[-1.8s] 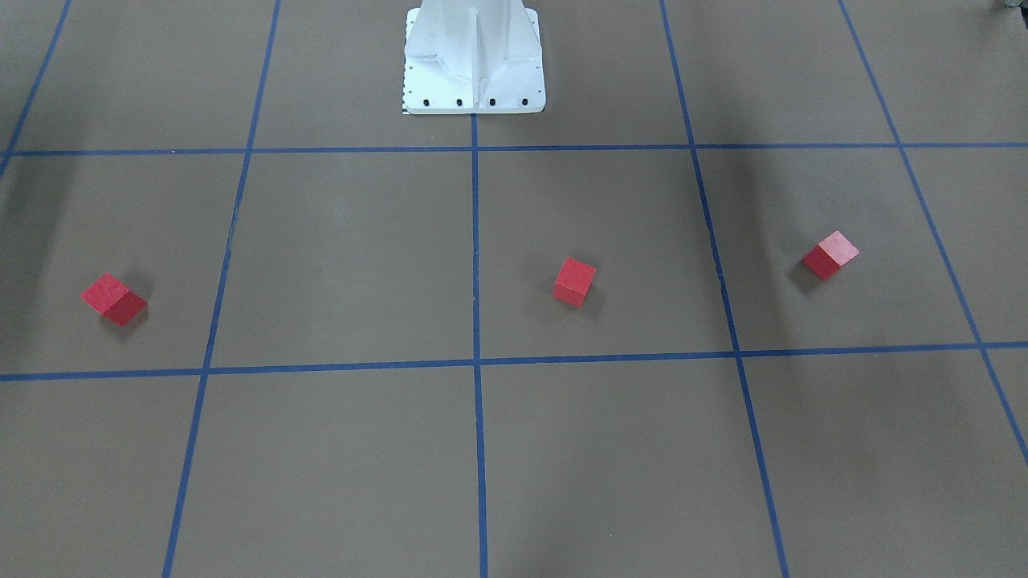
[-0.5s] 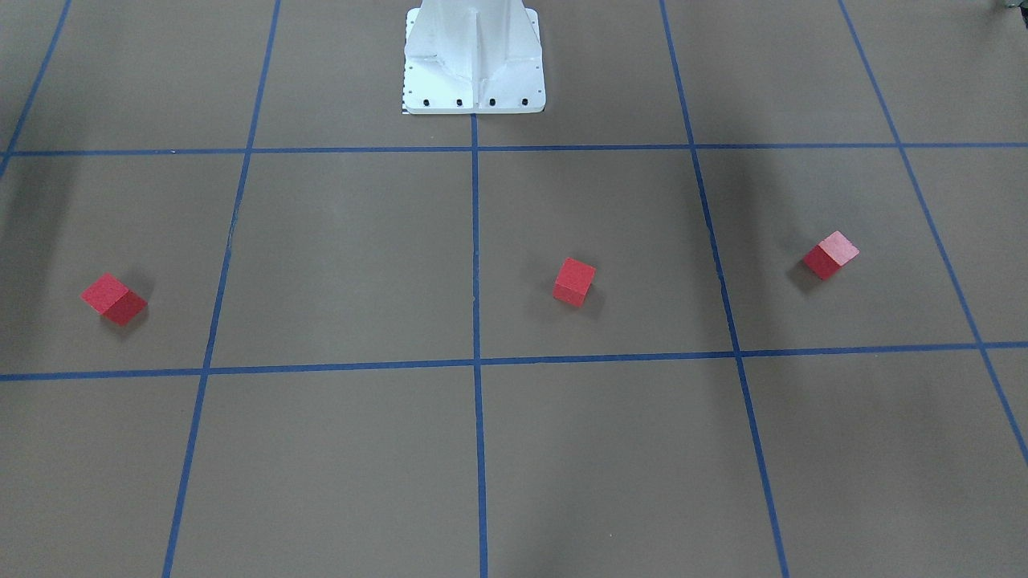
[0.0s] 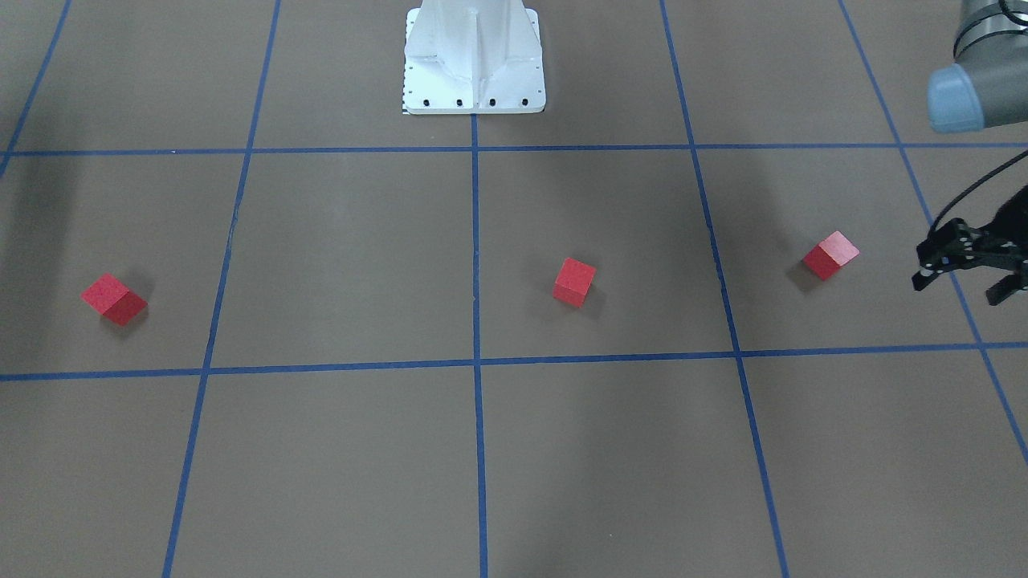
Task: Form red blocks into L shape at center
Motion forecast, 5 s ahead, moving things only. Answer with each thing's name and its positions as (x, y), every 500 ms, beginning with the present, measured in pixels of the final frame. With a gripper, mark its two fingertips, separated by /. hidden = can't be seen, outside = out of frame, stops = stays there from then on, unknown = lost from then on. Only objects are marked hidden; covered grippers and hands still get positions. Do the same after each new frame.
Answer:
red block: (573, 281) (573, 281) (573, 281) (573, 281) (573, 281) (573, 281) (573, 281) (566, 286) (555, 293) (524, 310) (492, 327)
robot's left gripper: (990, 299)/(921, 286) (795, 284)/(733, 273) (649, 269)/(591, 257) (599, 266)/(544, 253) (598, 274)/(544, 262) (601, 280)/(547, 268) (601, 287)/(549, 276) (583, 288)/(552, 281) (570, 300)/(536, 296) (521, 330)/(486, 330) (502, 334)/(468, 334)

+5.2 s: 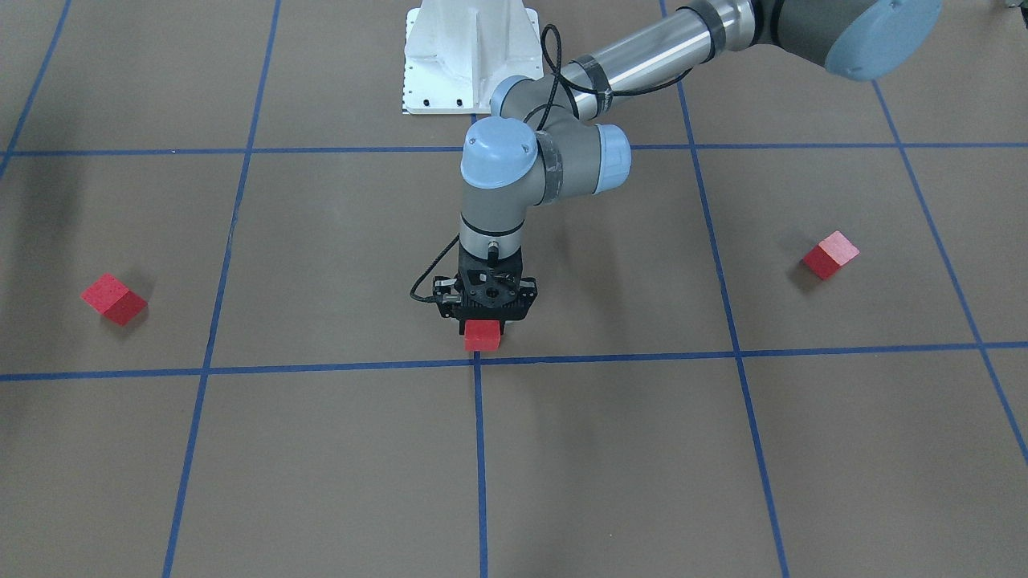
robot's left gripper: (498, 333)/(464, 332) (494, 330)/(461, 330) (494, 329)/(461, 329) (493, 328)/(460, 328) (494, 328)/(461, 327) (505, 324)/(451, 323) (506, 319)/(445, 317) (605, 273)/(539, 269) (643, 265)/(577, 261) stops
robot's right gripper: outside outside outside outside outside outside outside (55, 274)/outside (119, 285)/(50, 317) (135, 286)/(74, 321) (139, 288)/(80, 322)

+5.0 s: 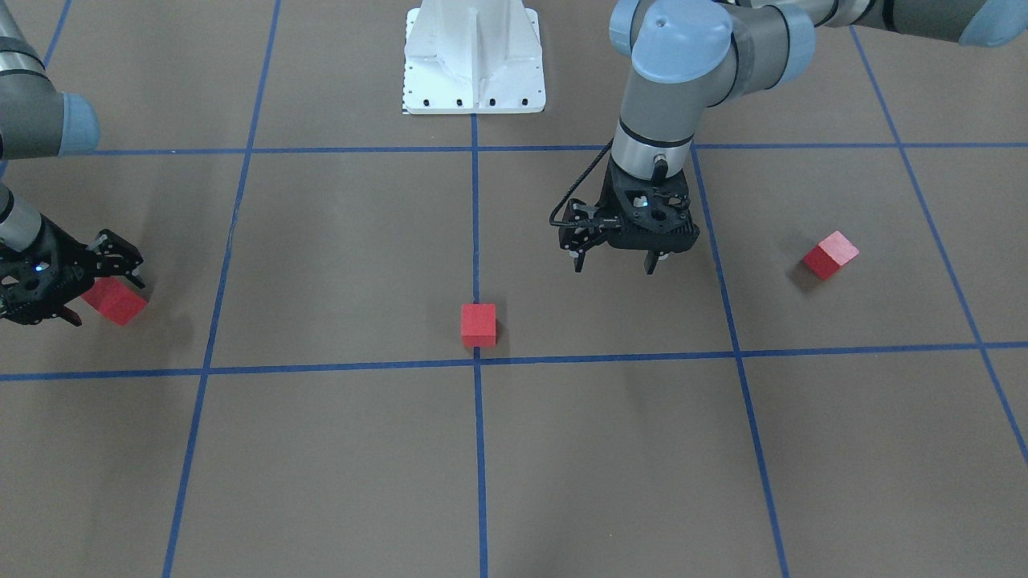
red block: (114, 299) (114, 299) (114, 299) (114, 299) (125, 291) (186, 283) (329, 276) (386, 269) (443, 262) (482, 259) (477, 268)
robot's left gripper: (645, 272)/(580, 269) (644, 273)/(580, 271) (644, 273)/(580, 271) (644, 274)/(580, 272) (645, 275)/(581, 272) (686, 277)/(621, 273) (796, 284)/(728, 276) (889, 285)/(819, 273) (905, 284)/(834, 273) stops
robot's right gripper: (139, 288)/(80, 322) (144, 288)/(88, 320) (147, 281)/(93, 313) (143, 280)/(94, 308) (141, 281)/(110, 300) (184, 275)/(153, 295) (349, 265)/(317, 280) (474, 232)/(441, 238) (503, 243)/(471, 246) (499, 258)/(468, 259) (493, 266)/(461, 268)

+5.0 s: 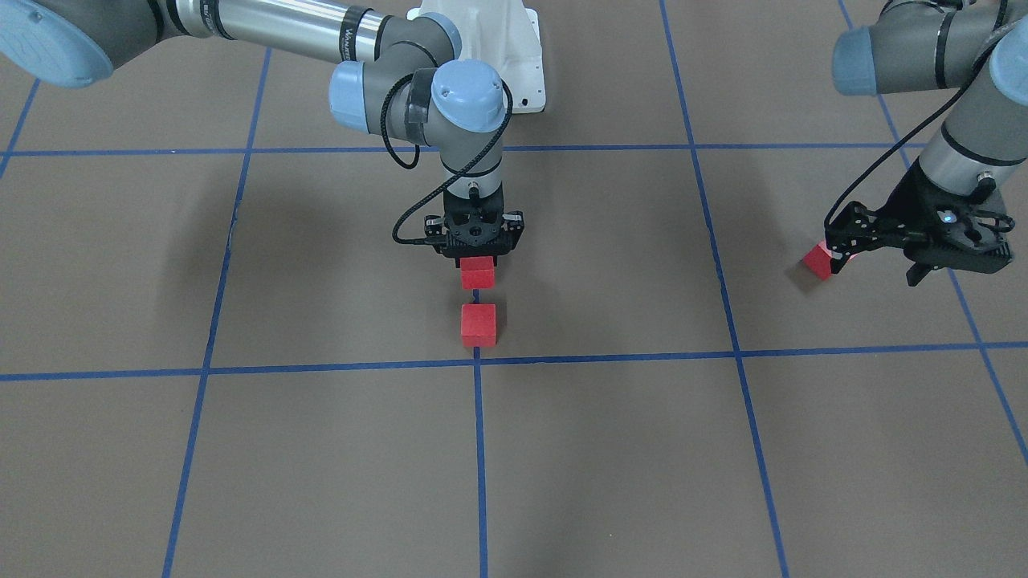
red block: (477, 268) (476, 279) (476, 289) (476, 292) stops
robot's left gripper: (905, 281)/(834, 269) (905, 281)/(834, 269) (906, 282)/(835, 270) (906, 282)/(835, 270) (906, 282)/(835, 270) (906, 282)/(835, 270) (906, 282)/(835, 270) (906, 282)/(835, 270) (920, 267)/(854, 261) (931, 248)/(878, 260) (895, 247)/(853, 269)
robot's right gripper: (492, 266)/(461, 268) (492, 280)/(460, 281) (490, 287)/(458, 287) (492, 290)/(461, 292) (492, 291)/(461, 293) (491, 294)/(459, 296) (491, 294)/(457, 297) (502, 290)/(447, 296) (504, 292)/(446, 299) (486, 291)/(425, 299) (476, 292)/(415, 300)

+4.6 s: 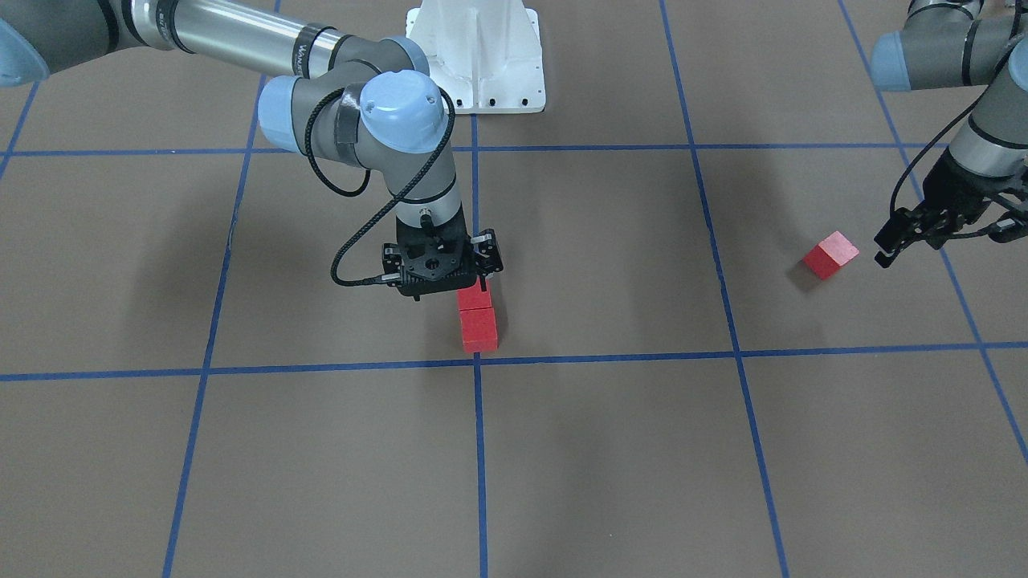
red block: (830, 255) (830, 255) (830, 255) (831, 257) (835, 263) (820, 283) (774, 326) (707, 328) (631, 315) (584, 321) (558, 340)
robot's left gripper: (929, 247)/(880, 263) (884, 248)/(843, 269) (863, 248)/(821, 269) (857, 249)/(818, 268) (847, 255)/(823, 267) (855, 274)/(830, 292) (813, 315)/(794, 340) (714, 321)/(701, 351) (631, 293)/(622, 325) (584, 304)/(580, 337) (563, 322)/(562, 356)
robot's right gripper: (482, 291)/(421, 300) (475, 292)/(414, 301) (474, 292)/(414, 300) (474, 292)/(413, 301) (474, 292)/(413, 301) (437, 293)/(374, 304) (312, 297)/(244, 309) (202, 283)/(129, 299) (164, 268)/(92, 284) (171, 264)/(100, 282) (175, 263)/(105, 281)

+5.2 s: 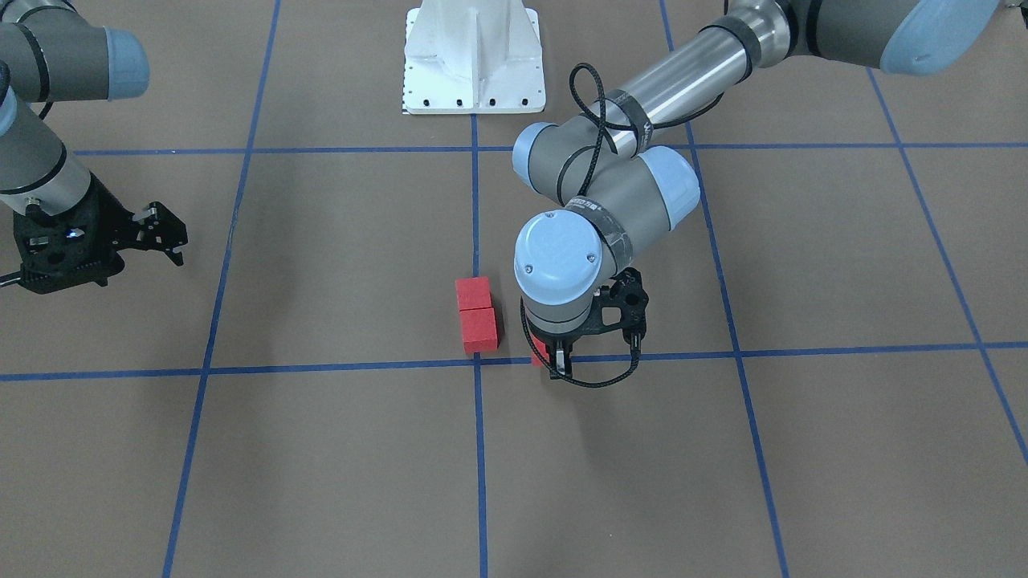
red block: (549, 347) (533, 338) (527, 334) (522, 330) (518, 327) stops
robot's left gripper: (558, 327)/(559, 360) (540, 321)/(544, 354) (527, 310)/(530, 342) (526, 309)/(528, 341) stops

